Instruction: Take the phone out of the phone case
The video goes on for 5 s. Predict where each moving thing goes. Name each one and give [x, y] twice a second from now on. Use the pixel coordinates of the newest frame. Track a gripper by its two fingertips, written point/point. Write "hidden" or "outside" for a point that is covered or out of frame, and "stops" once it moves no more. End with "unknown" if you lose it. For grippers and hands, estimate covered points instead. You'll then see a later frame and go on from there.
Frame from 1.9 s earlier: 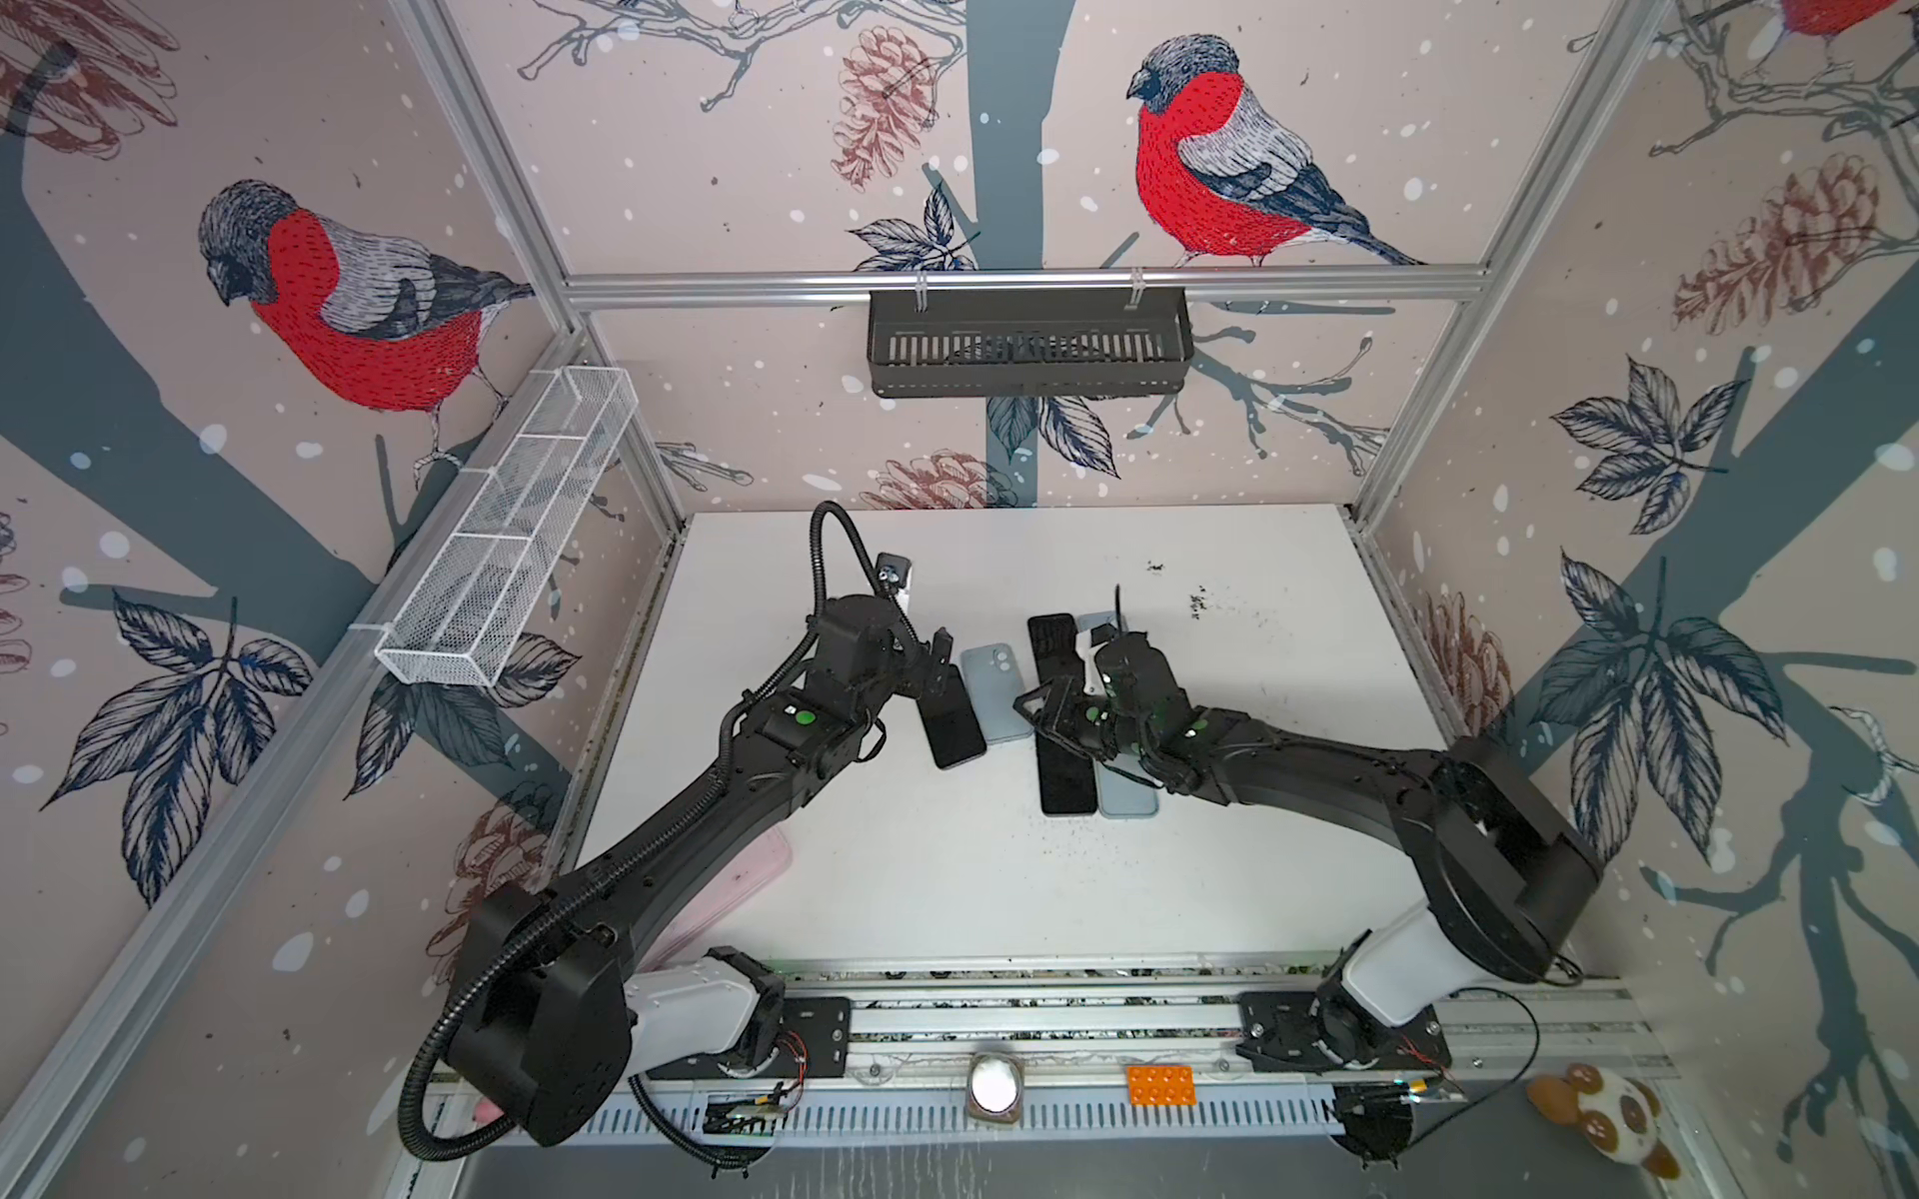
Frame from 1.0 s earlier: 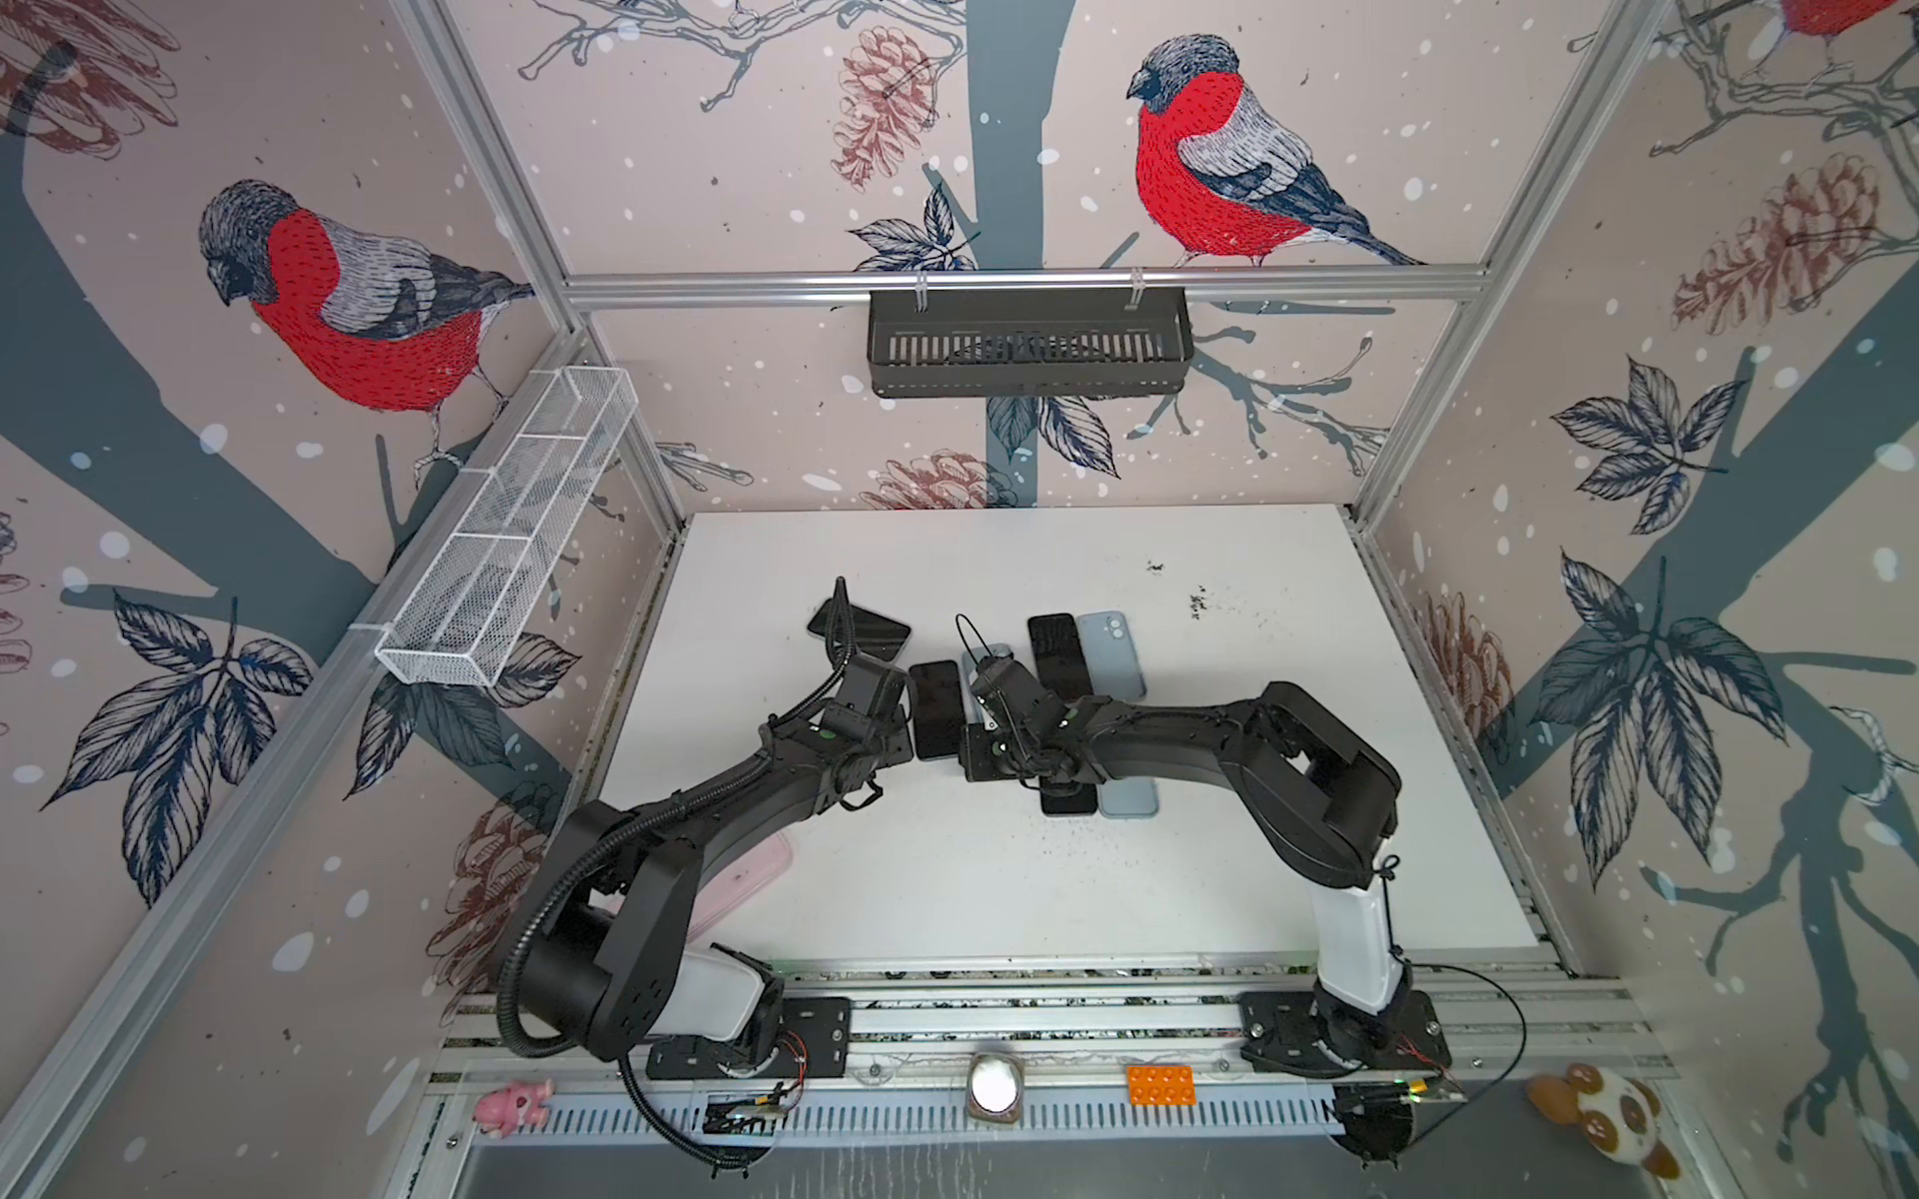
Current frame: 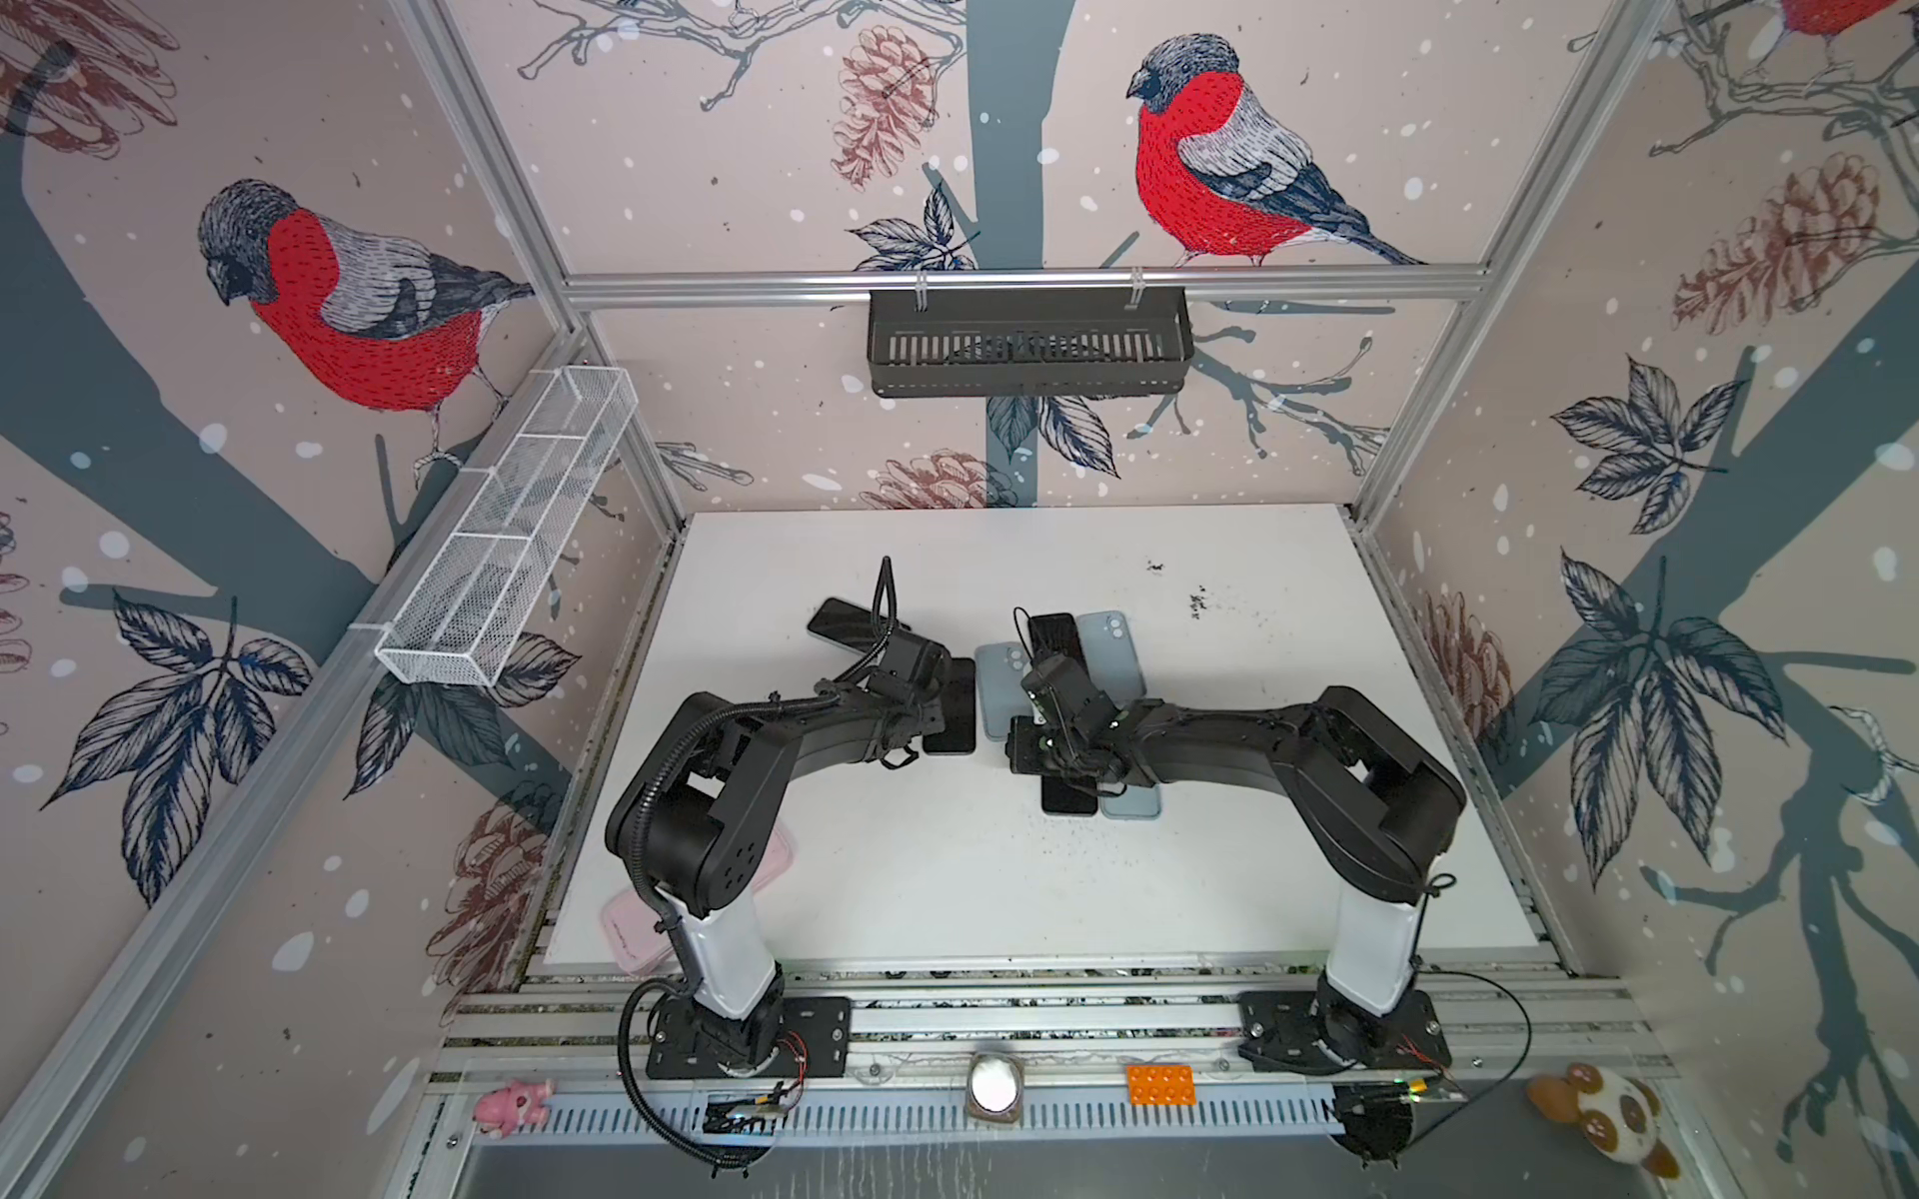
robot's left gripper: [905, 710]/[923, 707] [916, 699]/[934, 695] [915, 689]/[935, 685] [848, 675]/[910, 654] [829, 662]/[892, 635] [833, 666]/[890, 633] [839, 649]/[892, 617] [839, 641]/[891, 609] [835, 641]/[885, 613] [833, 642]/[876, 622] [824, 666]/[869, 642]
robot's right gripper: [1004, 750]/[1013, 750] [1004, 730]/[1012, 731] [990, 765]/[998, 765] [969, 744]/[976, 744] [968, 736]/[991, 737] [1020, 709]/[1075, 684] [1035, 726]/[1089, 697] [1035, 734]/[1087, 702] [1034, 731]/[1084, 697] [1009, 712]/[1054, 684] [943, 693]/[979, 681]

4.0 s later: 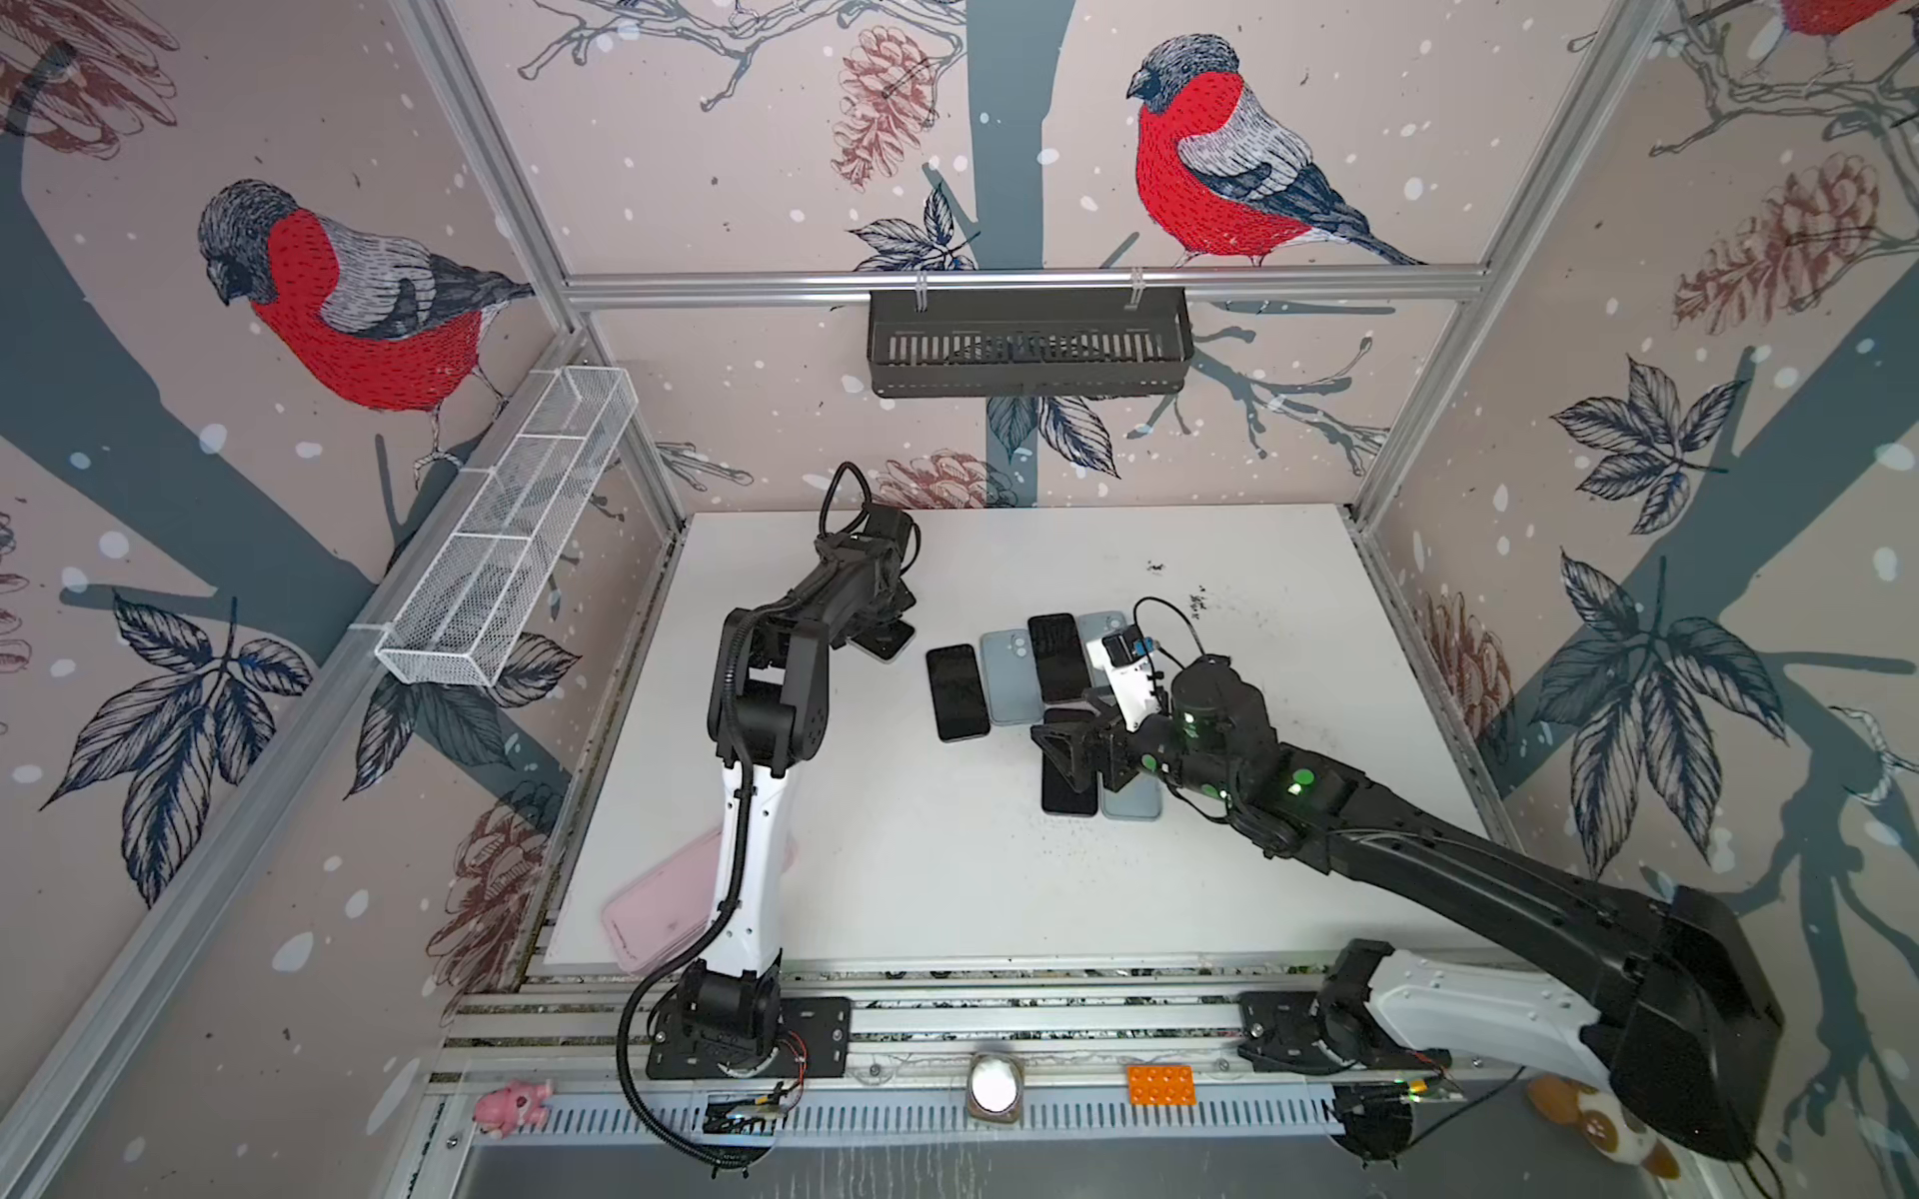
black phone: [867, 626] [867, 644] [867, 661] [873, 671] [891, 671] [938, 652] [1088, 588] [1073, 635] [1058, 683] stops
light blue phone case: [867, 626] [867, 644] [867, 661] [873, 671] [891, 671] [938, 652] [1088, 588] [1073, 635] [1058, 683] stops
robot's left gripper: [835, 641]/[885, 613] [833, 642]/[876, 622] [824, 666]/[869, 642] [847, 655]/[890, 632] [866, 657]/[908, 636] [891, 642]/[934, 623] [928, 567]/[981, 577] [1022, 605]/[1035, 669] [1037, 646]/[1035, 703] [1035, 683]/[1034, 695] [1035, 683]/[1034, 693]
robot's right gripper: [1034, 731]/[1084, 697] [1009, 712]/[1054, 684] [943, 693]/[979, 681] [908, 698]/[941, 691] [900, 688]/[927, 684] [925, 674]/[929, 673] [1095, 624]/[1100, 623] [1119, 662]/[1121, 655] [1079, 716]/[1079, 707] [1075, 721]/[1075, 713] [1078, 724]/[1081, 675]

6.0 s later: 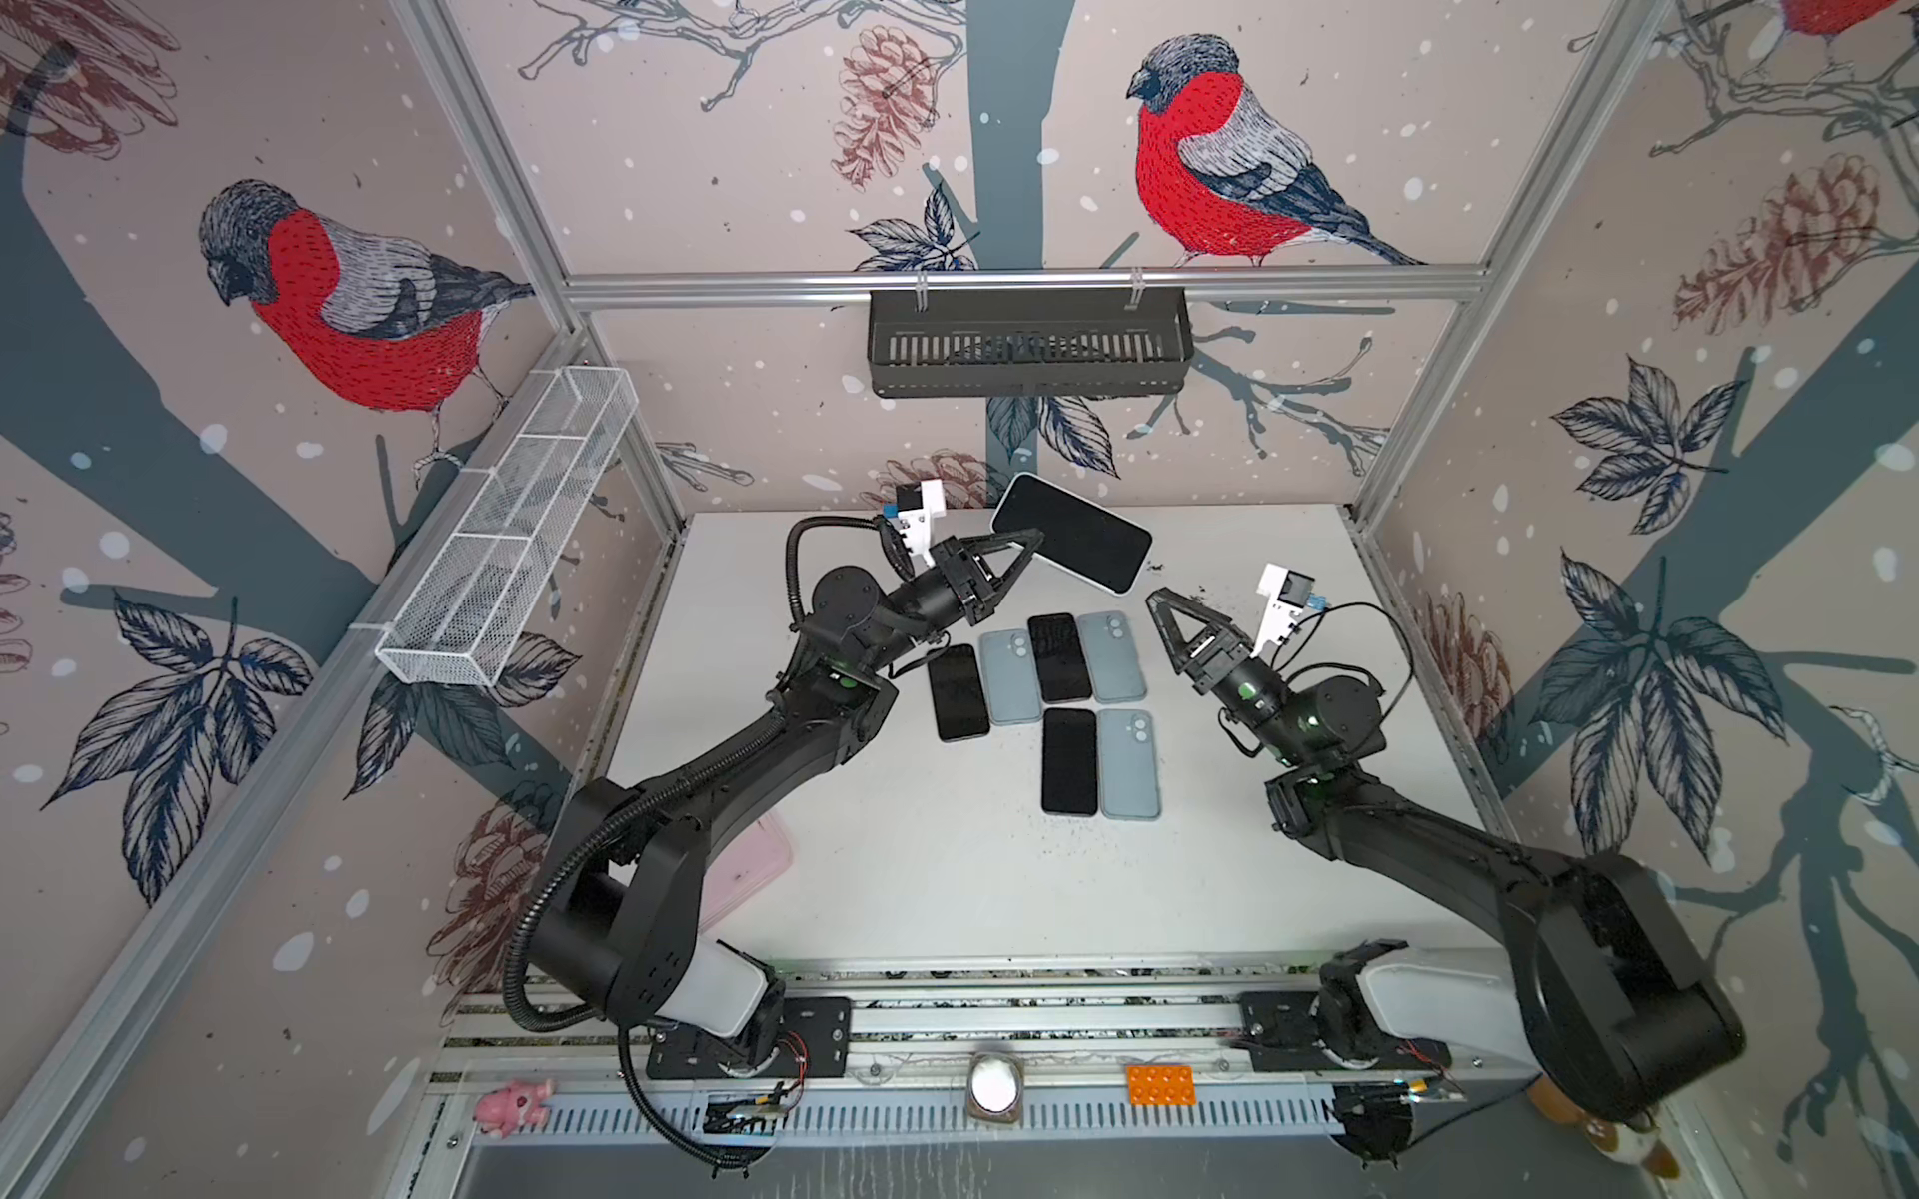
robot's right gripper: [1151, 597]/[1159, 594] [1135, 606]/[1128, 599] [1116, 597]/[1108, 592] [1106, 593]/[1101, 591] [1102, 590]/[1100, 590] [1093, 605]/[1093, 604] [1089, 622]/[1089, 622] [1175, 587]/[1177, 574] [1158, 560]/[1163, 565] stops

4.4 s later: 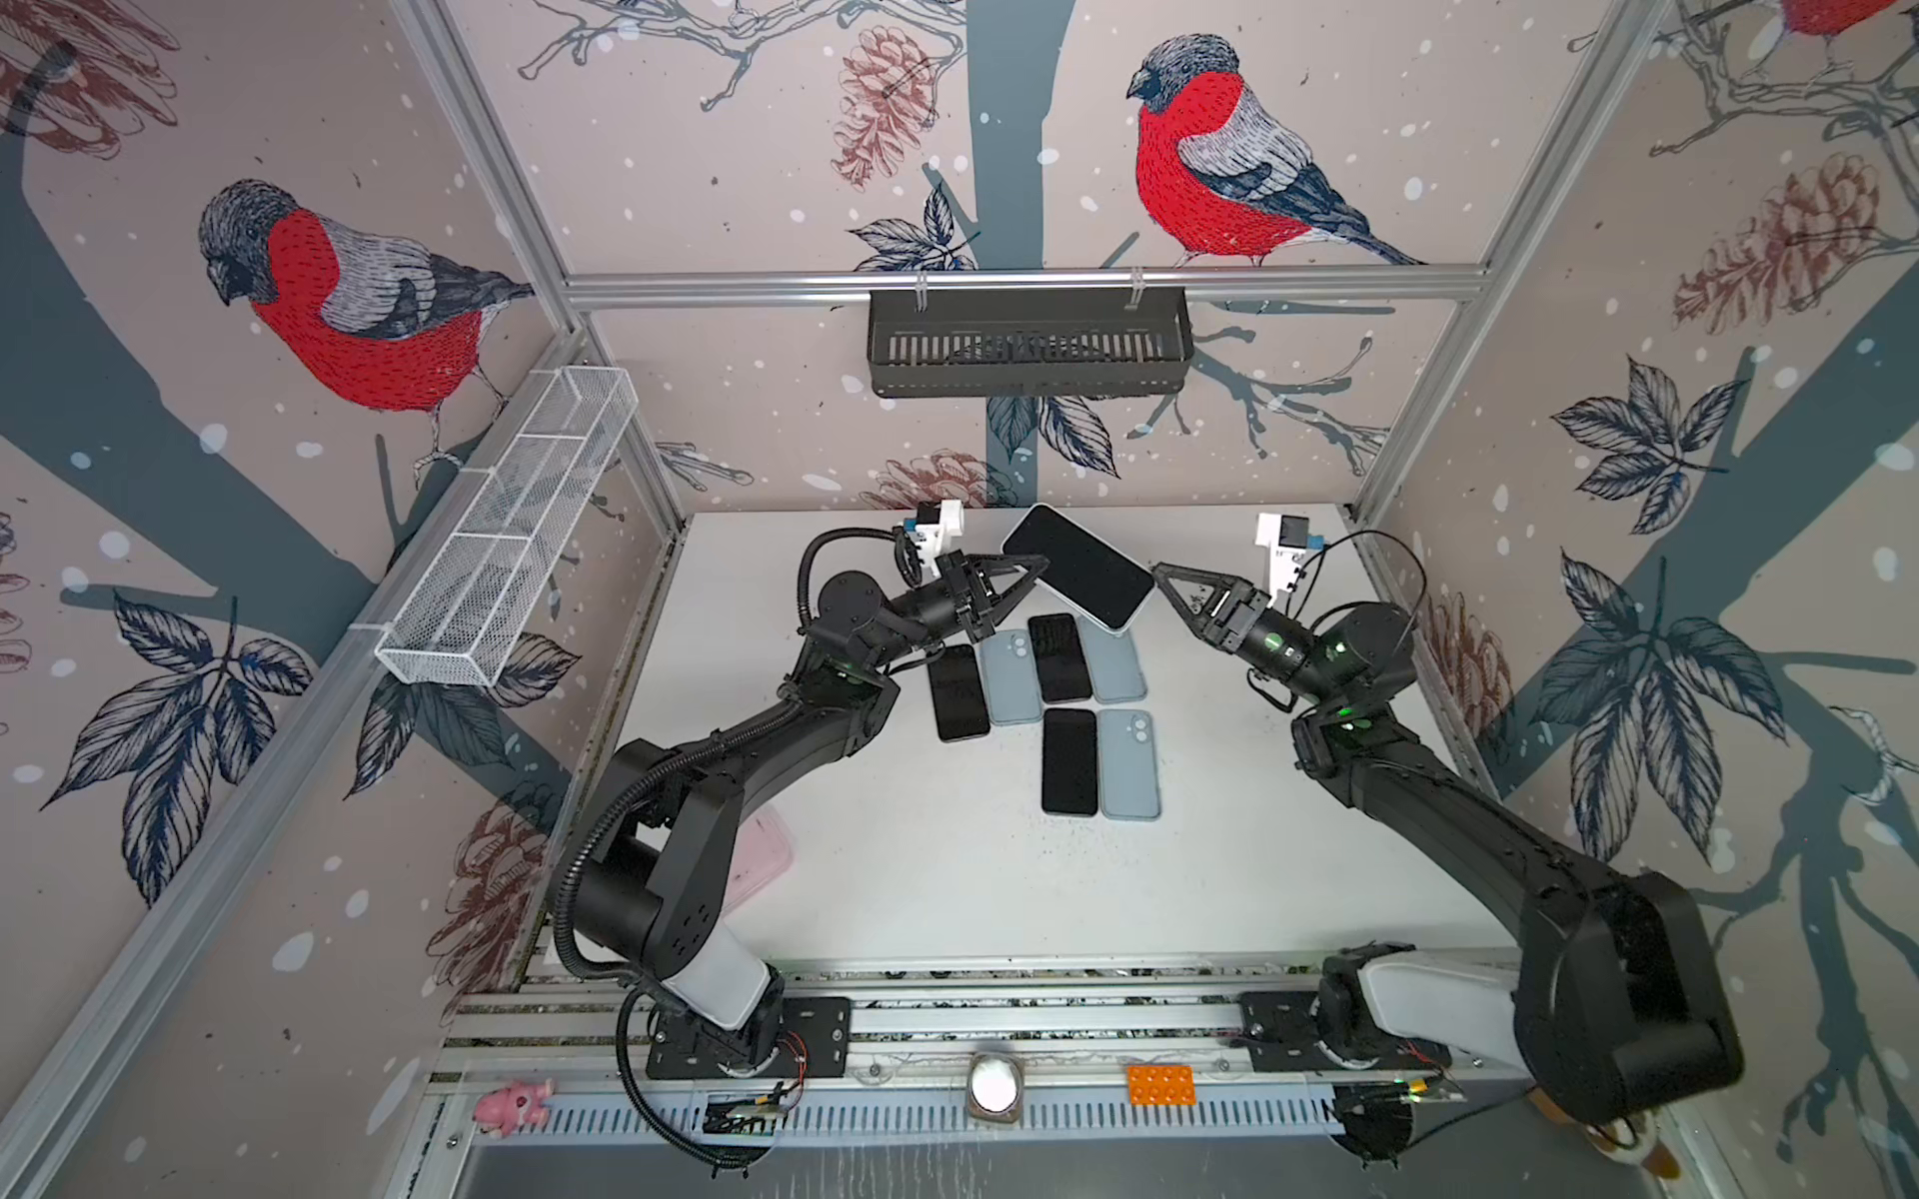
black phone: [1076, 567] [1076, 567] [1081, 552] [1087, 531] [1094, 509] [1096, 495] [1102, 515] [1110, 522] [1116, 530] [1127, 562] [1127, 588]
light blue phone case: [1076, 567] [1076, 567] [1081, 552] [1087, 531] [1094, 509] [1096, 495] [1102, 515] [1110, 522] [1116, 530] [1127, 562] [1127, 588]
robot's left gripper: [1046, 565]/[1045, 561] [1047, 565]/[1046, 561] [1048, 558]/[1047, 555] [1055, 531]/[1054, 528] [1058, 514]/[1056, 511] [1054, 493]/[1050, 491] [1070, 517]/[1069, 514] [1073, 525]/[1071, 521] [1081, 530]/[1079, 527] [1089, 555]/[1088, 552] [1088, 579]/[1088, 576]
robot's right gripper: [1157, 568]/[1157, 571] [1154, 572]/[1151, 575] [1155, 568]/[1154, 568] [1161, 535]/[1158, 536] [1159, 519]/[1156, 521] [1177, 524]/[1154, 540] [1202, 547]/[1190, 545] [1180, 566]/[1174, 566] [1177, 565]/[1173, 566] [1170, 577]/[1166, 578] [1171, 609]/[1170, 610]

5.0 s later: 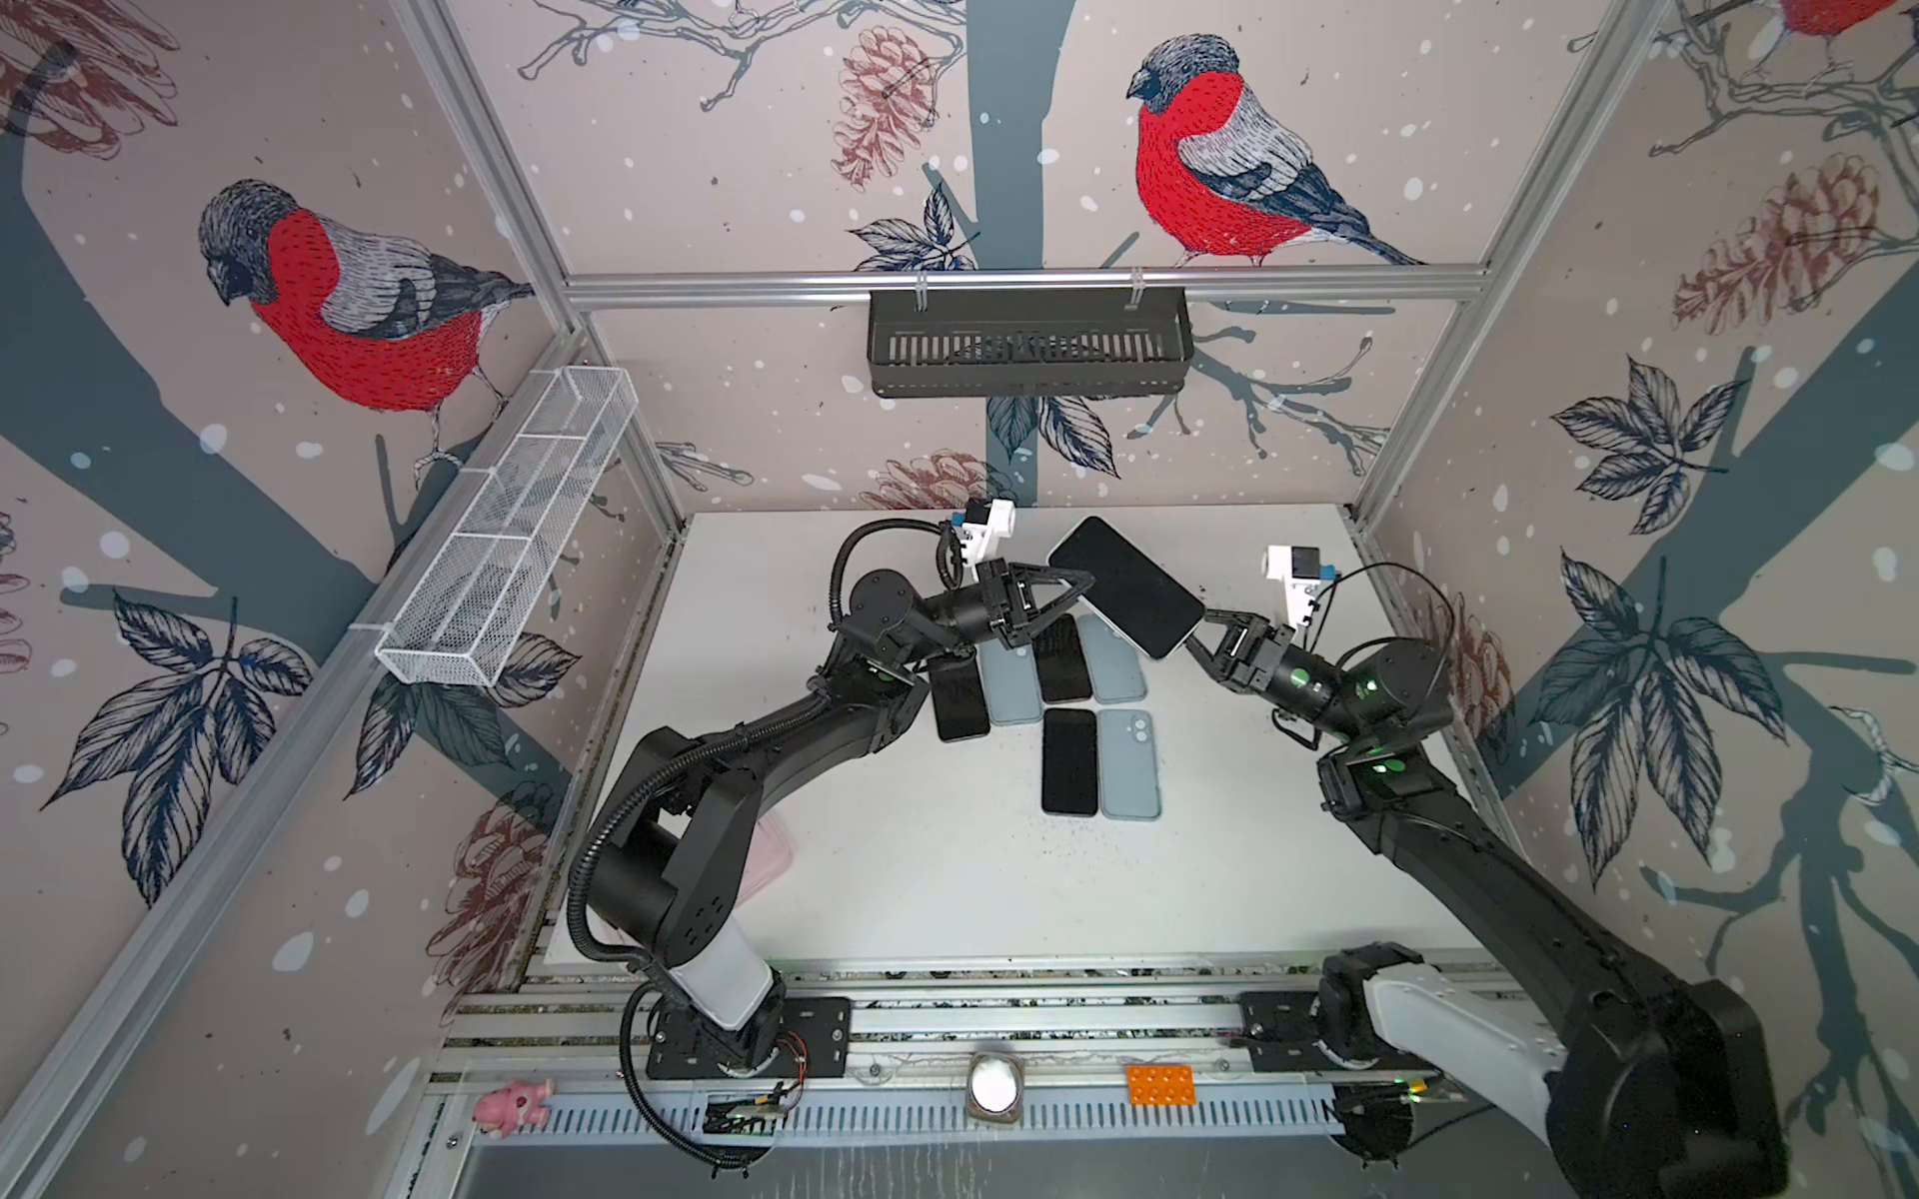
black phone: [1127, 588] [1127, 617] [1123, 631] [1121, 644] [1119, 655] hidden hidden hidden hidden hidden hidden
light blue phone case: [1127, 588] [1127, 617] [1123, 631] [1121, 644] [1119, 655] hidden hidden hidden hidden [1085, 719] [1075, 749]
robot's left gripper: [1088, 579]/[1088, 576] [1050, 580]/[1064, 559] [1073, 558]/[1120, 569] [1119, 635]/[1152, 661] [1126, 649]/[1156, 674] [1131, 657]/[1157, 680] [1116, 655]/[1131, 668] [1116, 653]/[1122, 658] [1085, 655]/[1091, 661] [1011, 701]/[1016, 708] [976, 759]/[980, 767]
robot's right gripper: [1171, 609]/[1170, 610] [1163, 637]/[1163, 639] [1155, 652]/[1154, 655] [1149, 657]/[1149, 659] [1144, 660]/[1144, 663] [1143, 662]/[1143, 665] [1137, 667]/[1137, 670] [1137, 671]/[1137, 674] [1138, 688]/[1138, 691] [1123, 722]/[1124, 725] [1108, 768]/[1109, 772]

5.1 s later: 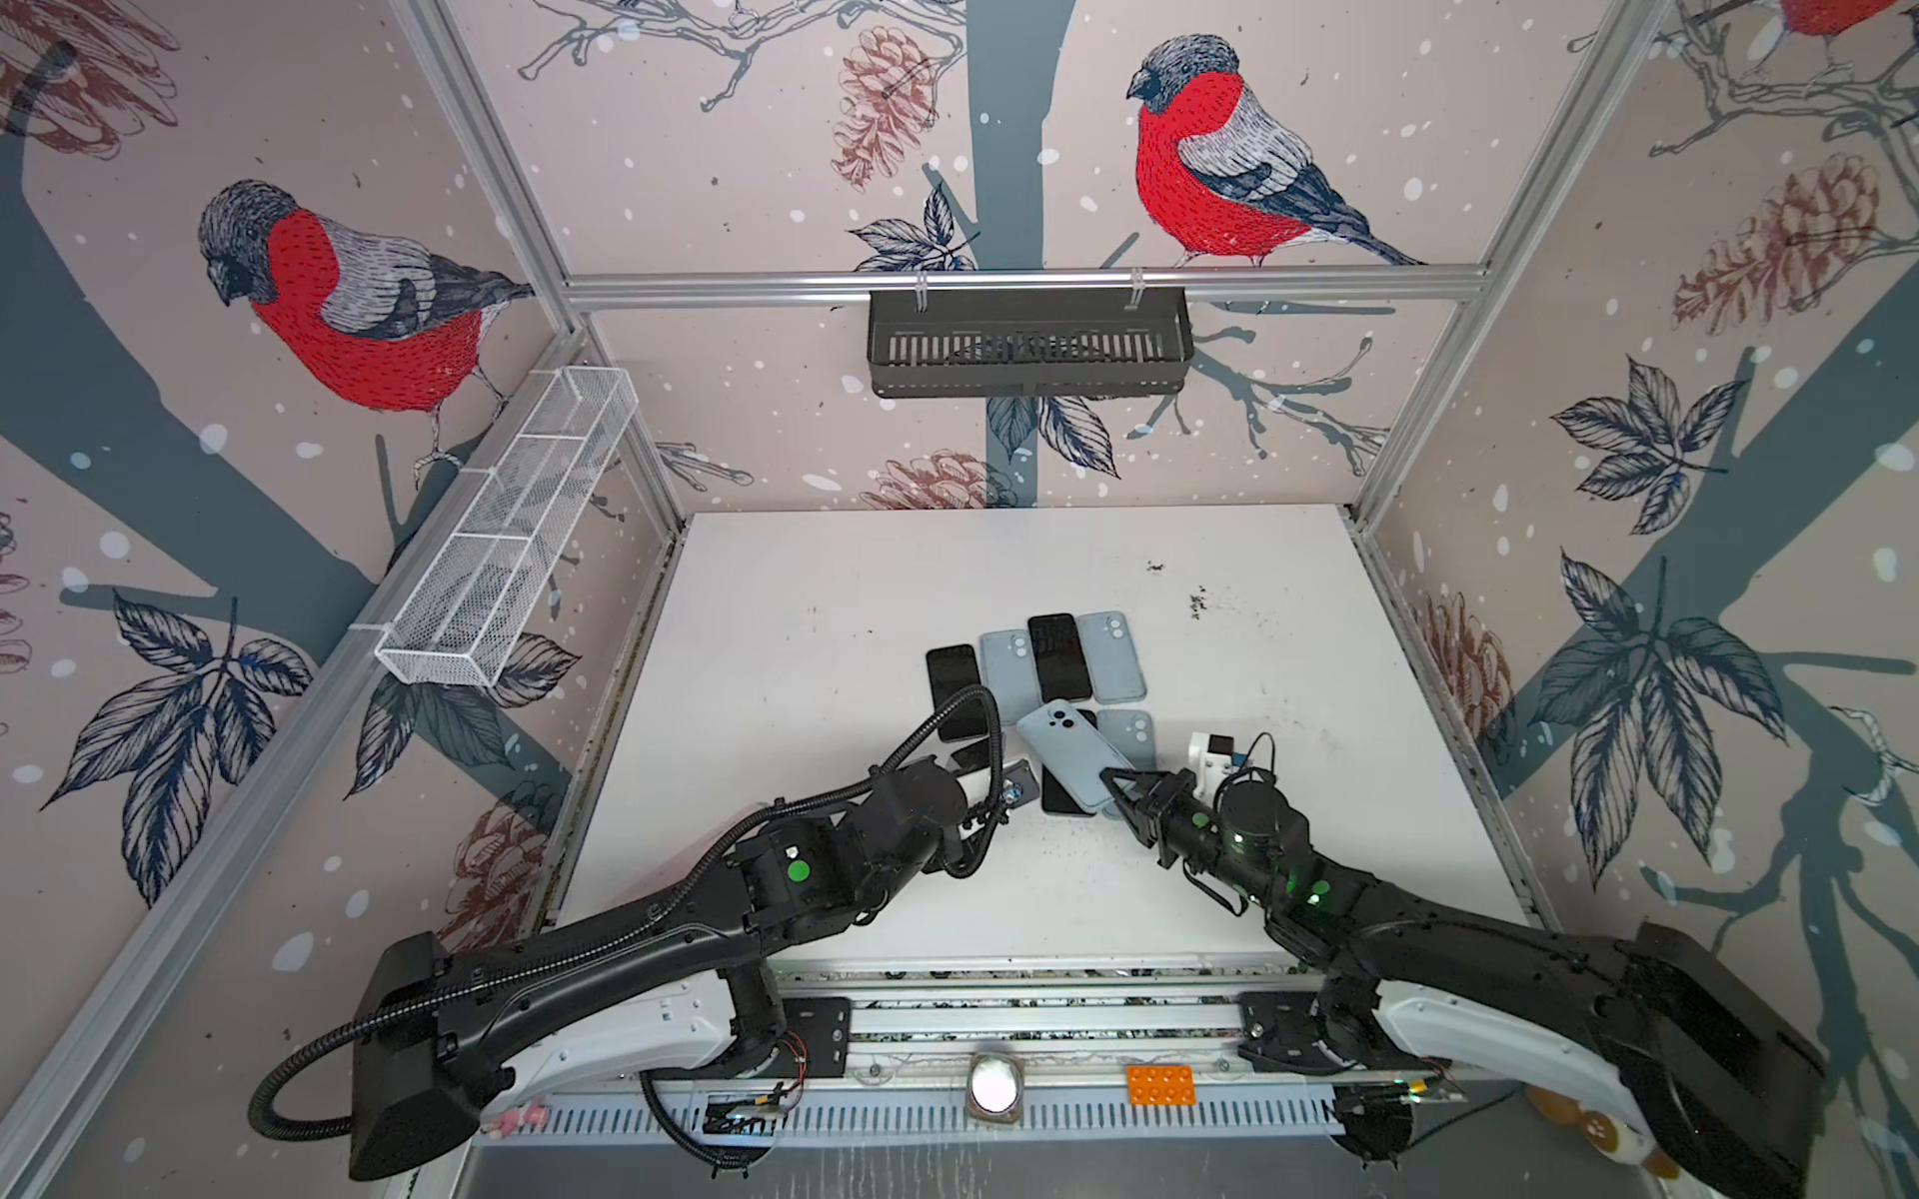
light blue phone case: [1073, 755] [1050, 788] [1028, 797] stops
robot's left gripper: [974, 768]/[977, 775] [960, 809]/[961, 817] [953, 814]/[954, 821] [951, 815]/[952, 822] [954, 821]/[954, 828] [953, 823]/[952, 831] [953, 826]/[950, 860] [960, 779]/[972, 836] [941, 726]/[984, 787] [892, 692]/[968, 720] [840, 762]/[921, 762]
robot's right gripper: [1103, 773]/[1104, 777] [1071, 802]/[1073, 807] [1045, 813]/[1047, 818] [1044, 821]/[1046, 827] [1041, 824]/[1045, 836] [1024, 817]/[1030, 846] [1016, 807]/[1026, 854] [1003, 800]/[1025, 857] [1047, 792]/[1074, 830] [1069, 814]/[1077, 815] [1044, 829]/[1050, 828]

